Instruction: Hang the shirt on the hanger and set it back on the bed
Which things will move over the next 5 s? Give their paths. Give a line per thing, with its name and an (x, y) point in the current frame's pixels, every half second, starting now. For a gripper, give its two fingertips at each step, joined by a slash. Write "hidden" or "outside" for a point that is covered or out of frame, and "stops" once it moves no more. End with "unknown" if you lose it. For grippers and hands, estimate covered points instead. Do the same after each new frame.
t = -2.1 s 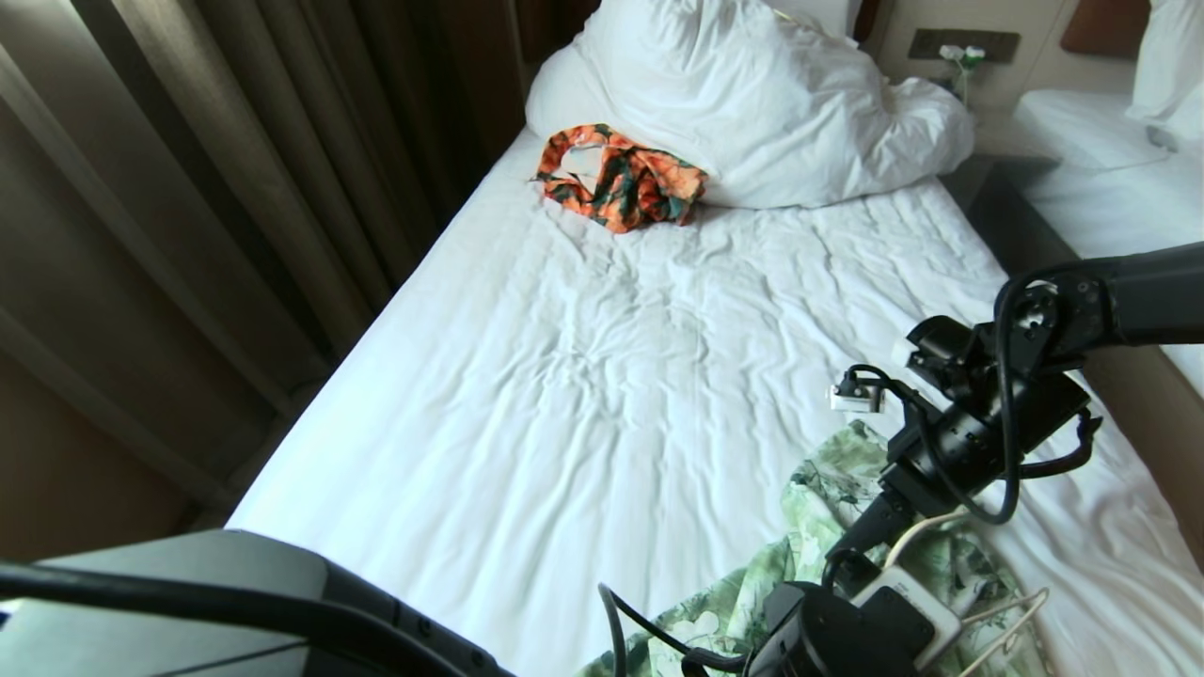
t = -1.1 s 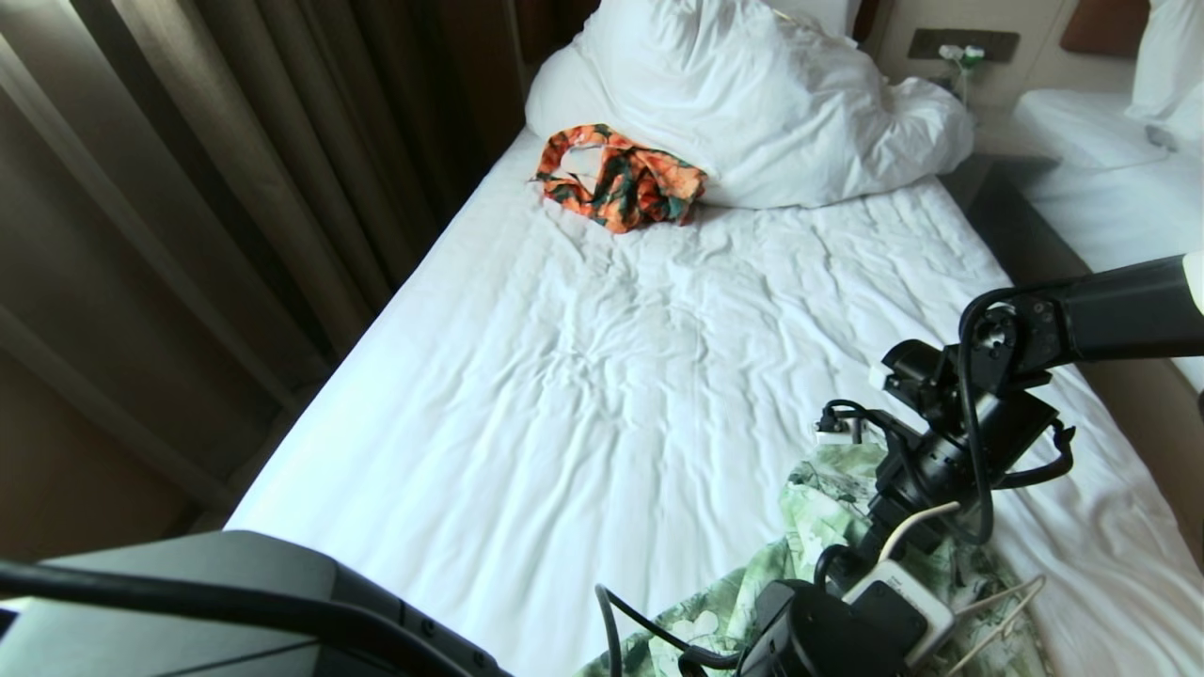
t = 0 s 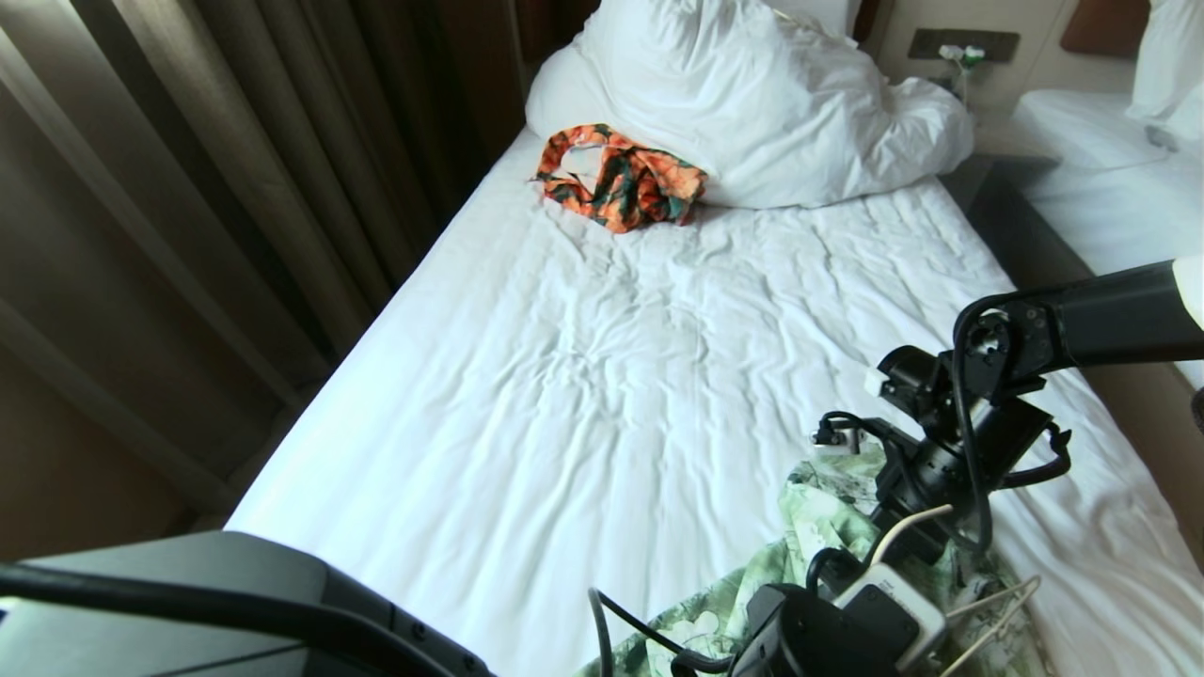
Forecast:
green floral shirt: (850, 594) (869, 588) (884, 583) (884, 587) (882, 586) (879, 584) (877, 583) (884, 583) stops
cream wire hanger: (926, 626) (883, 591) (844, 557) (823, 532) (801, 531) (779, 533) (756, 534) (783, 546) (809, 559) (809, 567) (807, 571)
robot's left gripper: (884, 662)/(891, 670) (856, 630)/(864, 638) (794, 602)/(801, 609) (782, 571)/(791, 579) (751, 569)/(758, 577) (720, 549)/(727, 556) (718, 563)/(725, 570) (749, 603)/(756, 611) (789, 605)/(796, 613) (798, 631)/(805, 640) (787, 622)/(795, 631)
robot's right gripper: (861, 593)/(862, 591) (882, 538)/(883, 537) (901, 507)/(902, 507) (899, 503)/(900, 503) (900, 500)/(901, 500) (901, 500)/(902, 499) (905, 489)/(906, 489) (916, 474)/(917, 473) (924, 463)/(925, 462) stops

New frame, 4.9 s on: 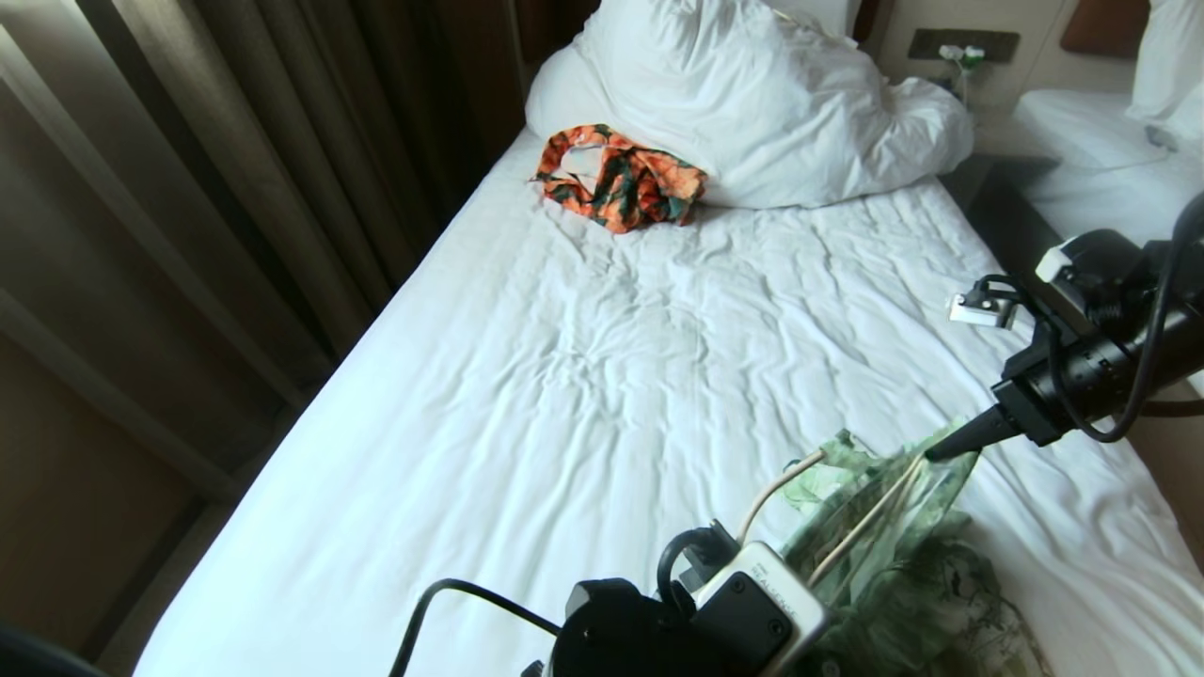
green floral shirt: (892, 583) (895, 575) (897, 566) (902, 555) (910, 536) (923, 512) (930, 480) (930, 470) (931, 462) (925, 460) (907, 467)
cream wire hanger: (805, 572) (812, 567) (819, 563) (835, 533) (860, 463) (867, 419) (873, 374) (877, 360) (878, 347) (867, 339) (849, 342)
robot's left gripper: (789, 627)/(797, 635) (790, 640)/(798, 649) (781, 632)/(788, 640) (805, 576)/(813, 583) (859, 470)/(867, 475) (882, 414)/(891, 418) (894, 354)/(904, 358) (895, 335)/(906, 338) (904, 336)/(916, 340) (903, 328)/(914, 331) (882, 332)/(892, 335)
robot's right gripper: (933, 458)/(934, 457) (931, 457)/(932, 456) (940, 448)/(941, 447) (938, 415)/(938, 414) (938, 393)/(938, 393) (957, 393)/(956, 394) (1018, 386)/(1015, 385) (1051, 389)/(1004, 384) outside/(1095, 347) (1093, 264)/(1092, 263) (1106, 331)/(1105, 329)

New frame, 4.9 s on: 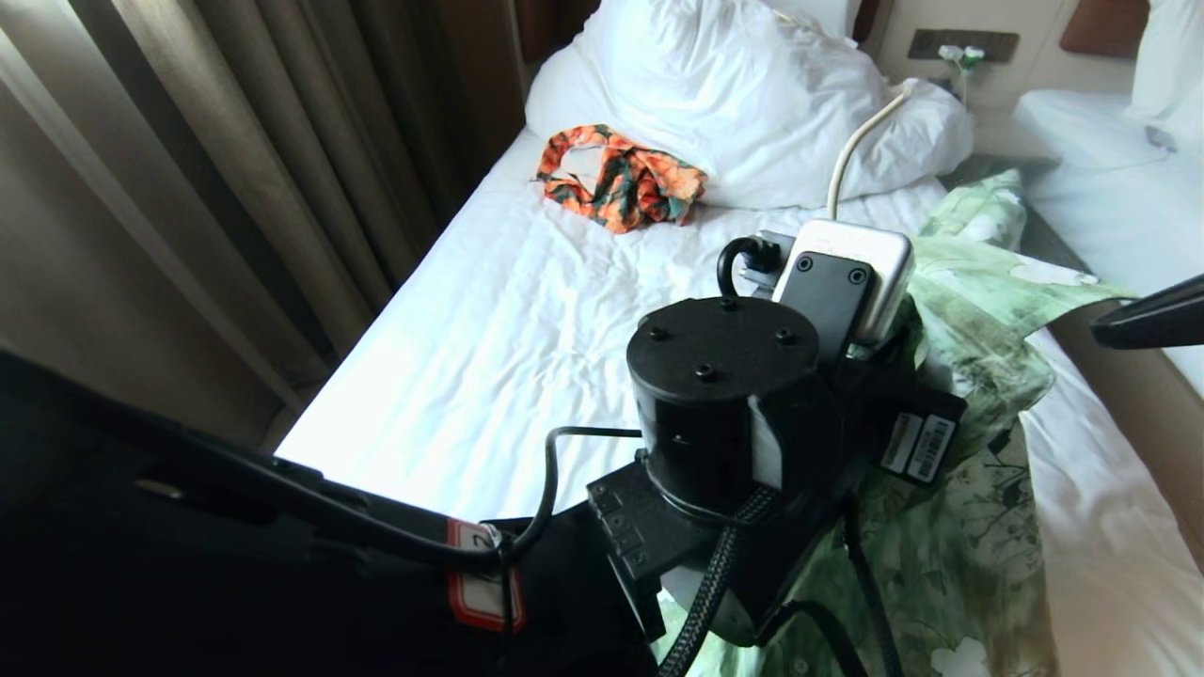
green floral shirt: (909, 466) (896, 470) (893, 464) (884, 460) (882, 455) (884, 448) (881, 448) (880, 449) (867, 453) (854, 458) (845, 463)
cream wire hanger: (850, 342) (841, 342) (836, 317) (820, 304) (825, 291) (842, 276) (830, 275) (839, 278) (865, 286) (888, 293) (898, 292)
robot's left gripper: (886, 329)/(896, 332) (875, 336)/(886, 340) (876, 322)/(887, 326) (866, 310)/(876, 313) (879, 295)/(891, 298) (901, 294)/(914, 297) (900, 293)/(913, 296) (902, 291)/(914, 293) (870, 307)/(899, 314) (797, 298)/(929, 331) (701, 298)/(844, 335)
robot's right gripper: (1097, 334)/(1097, 332) (1116, 284)/(1115, 281) (989, 297)/(1005, 216) (871, 293)/(907, 184) (822, 275)/(854, 176) (782, 261)/(817, 165) (773, 215)/(783, 187) (788, 194)/(789, 191) (799, 183)/(800, 179) (810, 179)/(811, 176) (836, 162)/(838, 159)

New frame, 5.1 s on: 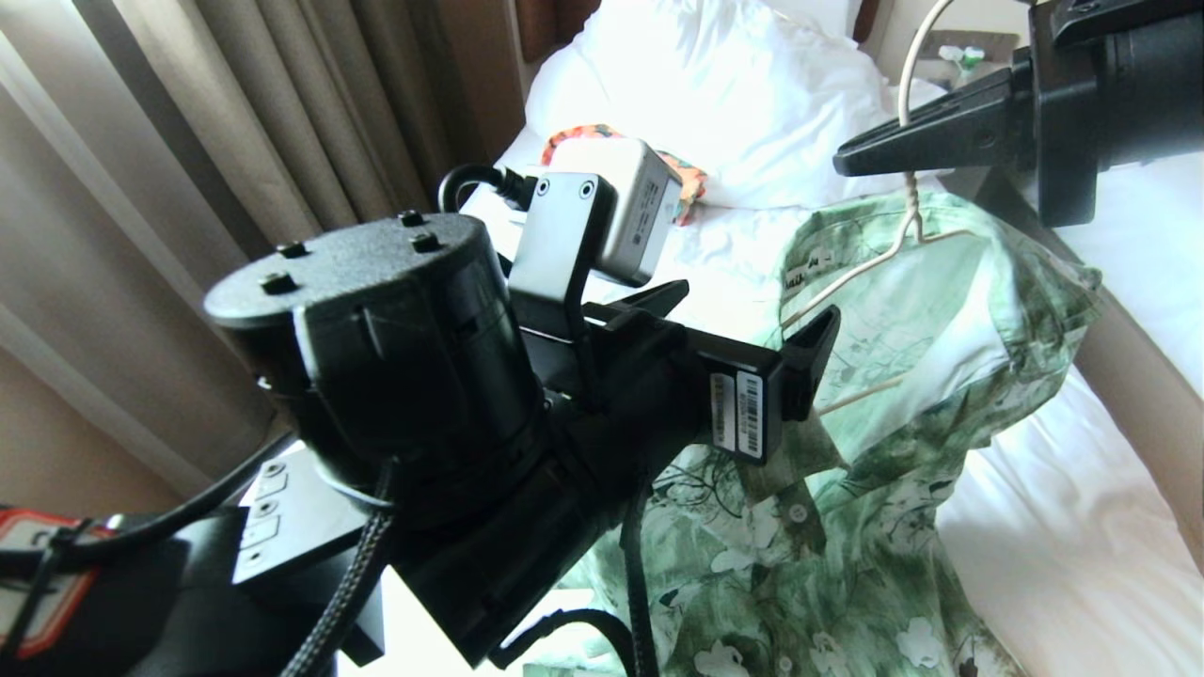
green floral shirt: (841, 463) (835, 467) (833, 469) (830, 465) (833, 448) (843, 422) (843, 402) (845, 378) (850, 350) (855, 322) (851, 305)
cream wire hanger: (903, 290) (911, 288) (916, 291) (930, 281) (956, 250) (978, 215) (988, 188) (993, 163) (992, 142) (992, 121) (986, 104)
robot's left gripper: (687, 287)/(831, 322) (624, 230)/(777, 254) (577, 256)/(677, 271) (501, 312)/(503, 312) (415, 329)/(417, 330) (348, 373)/(350, 373) (326, 394)/(329, 394) (320, 398)/(322, 398) (307, 388)/(309, 388) (306, 395)/(308, 396) (301, 410)/(303, 410)
robot's right gripper: (840, 158)/(842, 156) (851, 154)/(853, 152) (858, 151)/(860, 149) (876, 148)/(878, 146) (917, 99)/(919, 98) (944, 33)/(945, 32) outside outside outside outside outside

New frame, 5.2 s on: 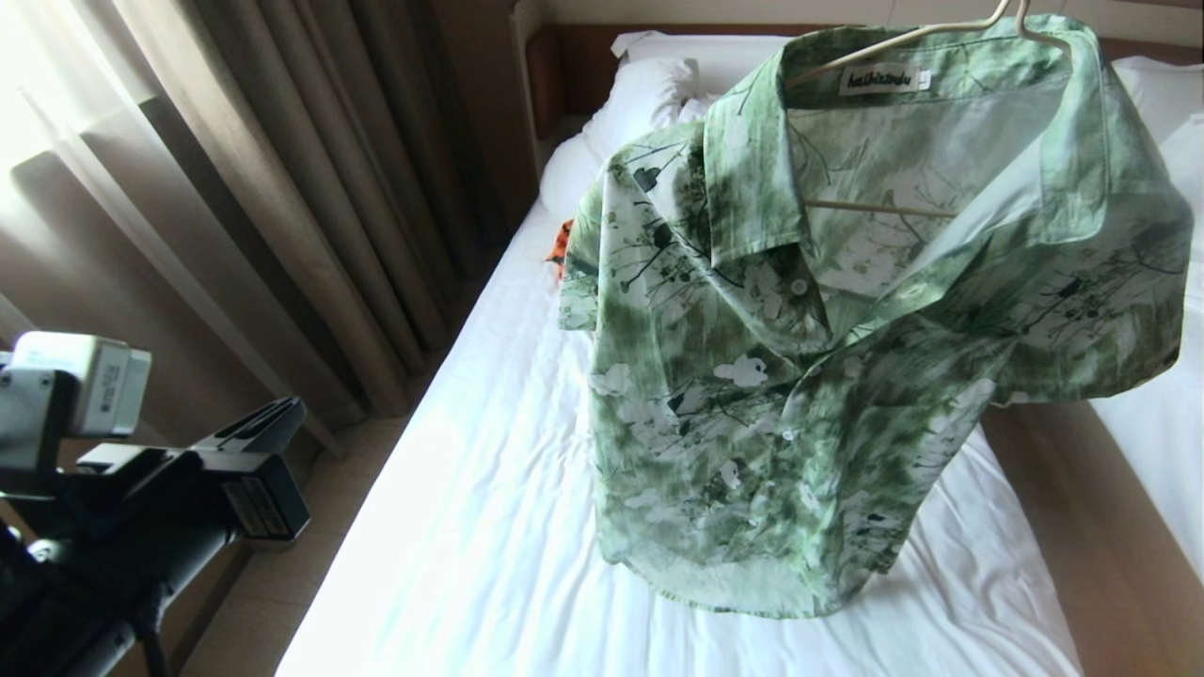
green floral shirt: (848, 299) (851, 288) (854, 280) (838, 318) (820, 342) (814, 364) (807, 385) (800, 404) (796, 412) stops
cream wire hanger: (984, 98) (988, 84) (991, 73) (960, 135) (905, 190) (871, 224) (838, 257) (808, 287) (794, 299) stops
robot's left gripper: (297, 410)/(299, 410) (300, 412)/(302, 412) (308, 410)/(310, 410) (377, 400)/(379, 400) (548, 350)/(550, 351) (650, 329)/(652, 330) (680, 330)/(682, 331) (648, 334)/(697, 346) (613, 334)/(699, 355) (601, 334)/(678, 353) (623, 328)/(624, 328)
robot's right gripper: outside outside outside outside (883, 44)/(885, 44) (840, 118)/(842, 117) (805, 162)/(807, 161) (780, 177)/(782, 176) (763, 189)/(764, 188) stops

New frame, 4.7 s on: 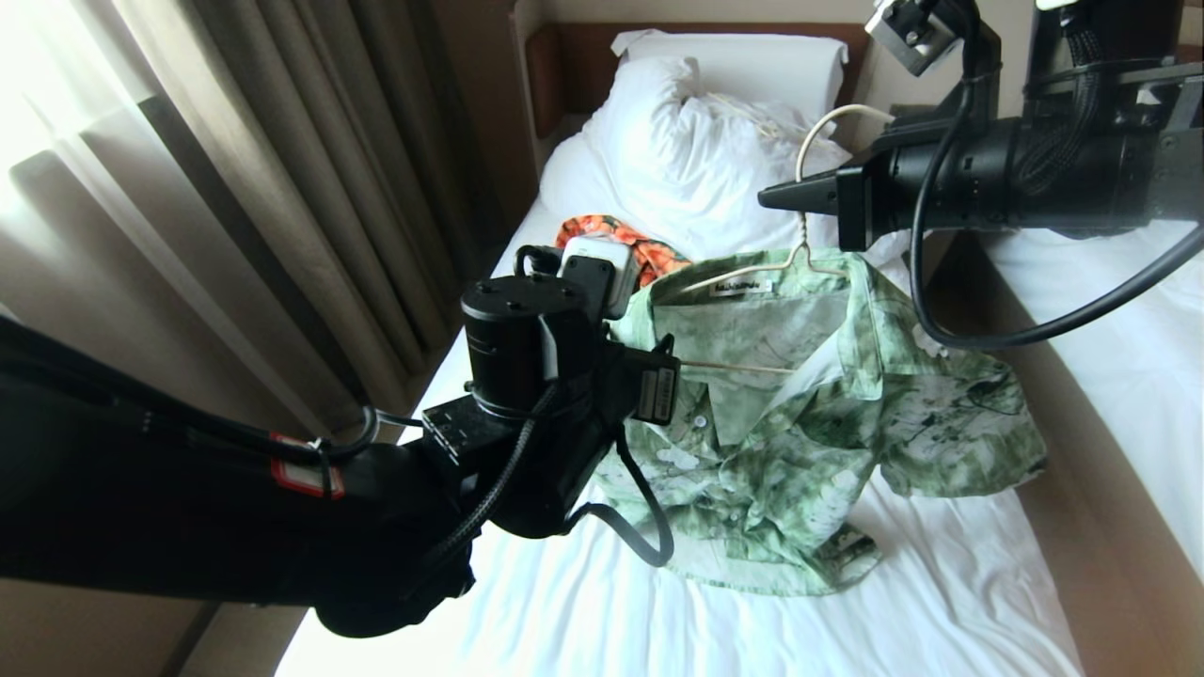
green floral shirt: (792, 416) (783, 408) (751, 394) (745, 396) (762, 417) (785, 449) (770, 461) (756, 480) (757, 535) (762, 547) (762, 547)
cream wire hanger: (796, 303) (796, 297) (779, 294) (771, 301) (764, 312) (753, 326) (734, 338) (707, 333) (702, 318) (743, 391) (773, 465)
robot's left gripper: (608, 330)/(665, 343) (608, 325)/(610, 326) (519, 328)/(521, 328) (498, 336)/(500, 337) (481, 335)/(526, 345) (466, 353)/(493, 358) (417, 394)/(418, 395) (386, 414)/(388, 414) (376, 421)/(377, 421) (369, 439)/(370, 439) (355, 459)/(357, 459)
robot's right gripper: (765, 195)/(767, 194) (769, 185)/(771, 183) (765, 187)/(768, 186) (753, 194)/(755, 193) (739, 213)/(741, 212) (729, 237)/(731, 236) (722, 244)/(724, 243) (719, 228)/(721, 228) (732, 186)/(734, 186) (747, 285)/(749, 286) (756, 374)/(758, 374)

